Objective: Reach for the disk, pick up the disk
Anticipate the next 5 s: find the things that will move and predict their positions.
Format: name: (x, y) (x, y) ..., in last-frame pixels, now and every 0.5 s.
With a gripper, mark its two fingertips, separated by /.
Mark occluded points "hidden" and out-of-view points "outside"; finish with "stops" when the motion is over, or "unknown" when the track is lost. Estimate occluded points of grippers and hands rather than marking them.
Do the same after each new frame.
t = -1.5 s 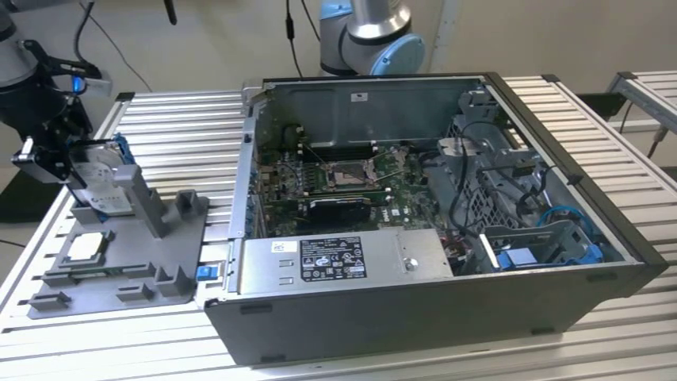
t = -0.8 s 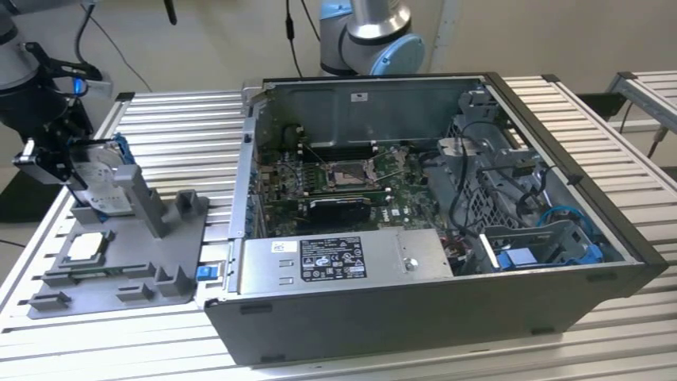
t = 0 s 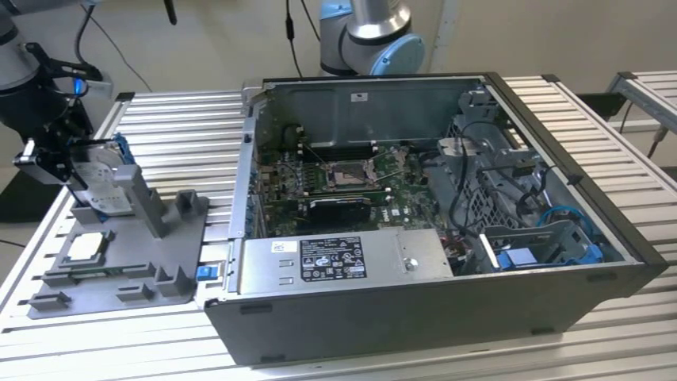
gripper: (98, 159)/(78, 199) (98, 159)/(78, 200) (98, 159)/(78, 199) (96, 168)/(83, 194) (93, 184)/(93, 184) stops

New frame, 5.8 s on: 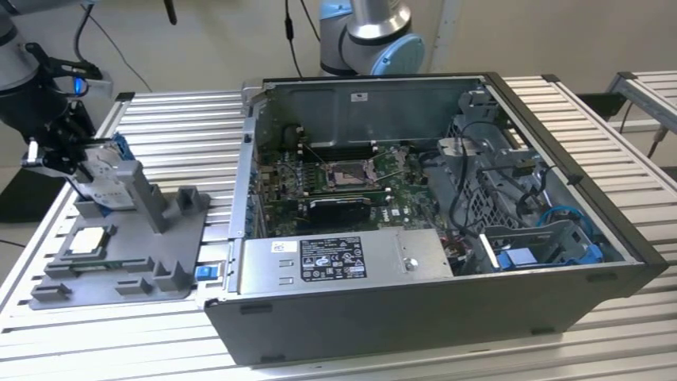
hard disk in blue caddy: (106, 176) (105, 174) (104, 172) (102, 170) (101, 168) (100, 166) (98, 163) (95, 159) (93, 155) (90, 150) (88, 146)
gripper: (94, 181)/(94, 181) (94, 180)/(94, 180) (93, 178)/(93, 178) (90, 175)/(90, 175) (88, 171)/(88, 171) (86, 169)/(86, 169) (85, 167)/(85, 167) (82, 163)/(82, 163) (79, 159)/(79, 159) (76, 154)/(76, 154) (73, 150)/(73, 150)

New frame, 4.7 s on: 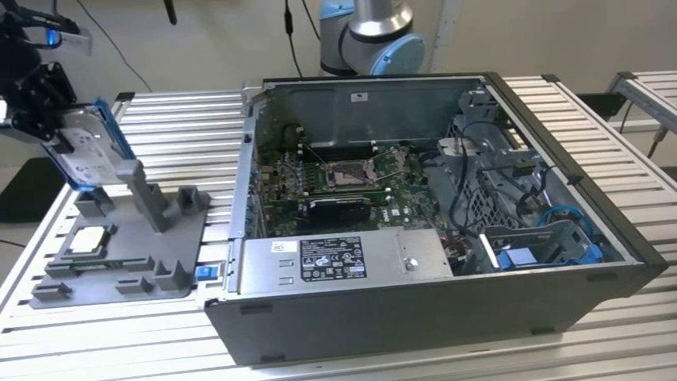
hard disk in blue caddy: (89, 148) (87, 145) (85, 142) (83, 138) (81, 133) (79, 128) (76, 123) (73, 117) (71, 112) (68, 107) (65, 102)
gripper: (75, 152)/(75, 152) (72, 149)/(72, 149) (71, 147)/(71, 147) (68, 143)/(68, 143) (65, 138)/(65, 138) (62, 134)/(62, 134) (59, 129)/(59, 129) (55, 124)/(55, 124) (52, 119)/(52, 119) (48, 114)/(48, 114) (44, 108)/(44, 108)

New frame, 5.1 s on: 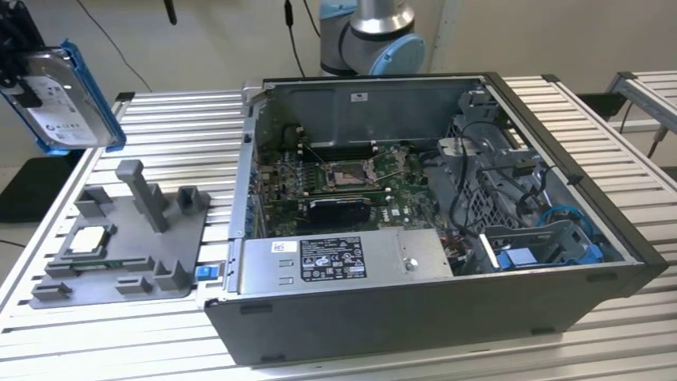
hard disk in blue caddy: (65, 101) (61, 95) (58, 90) (54, 83) (50, 75) (45, 67) (39, 56) (34, 48) (28, 37) (22, 28) (21, 25)
gripper: (43, 107)/(43, 107) (39, 101)/(39, 101) (36, 96)/(36, 96) (31, 89)/(31, 89) (25, 81)/(25, 81) (19, 72)/(19, 72) (12, 62)/(12, 62) (5, 52)/(5, 52) outside outside outside

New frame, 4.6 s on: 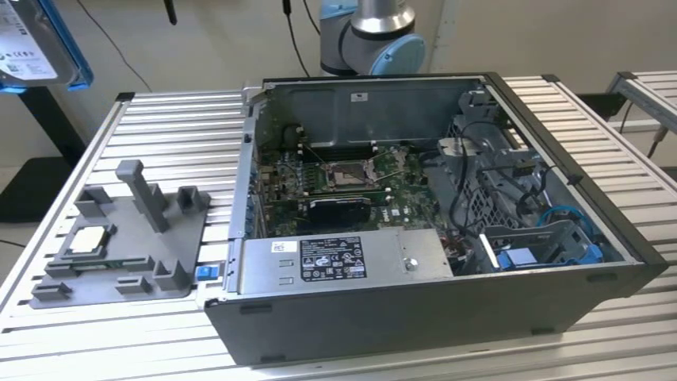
hard disk in blue caddy: (21, 26) (20, 25) (20, 24) (21, 24) (22, 24) (23, 24) (30, 24) (36, 24) (44, 23) (54, 22) (66, 22)
gripper: outside outside outside outside outside outside outside outside (13, 25)/(13, 25) (26, 25)/(26, 25) (39, 24)/(39, 24)

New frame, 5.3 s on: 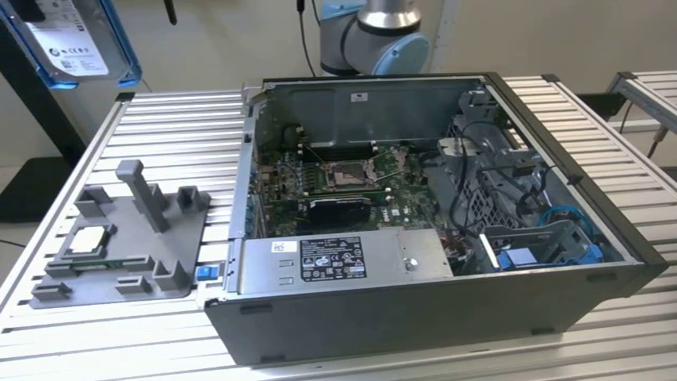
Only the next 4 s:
hard disk in blue caddy: (74, 22) (87, 21) (100, 21) (113, 20) (126, 20) (139, 19) (151, 19) (168, 18) (181, 18)
gripper: (46, 24)/(46, 24) (59, 24)/(59, 24) (73, 23)/(73, 23) (87, 22)/(87, 22) (101, 22)/(101, 22) (115, 21)/(115, 21) (130, 21)/(130, 21) (146, 20)/(146, 20) (161, 20)/(161, 20)

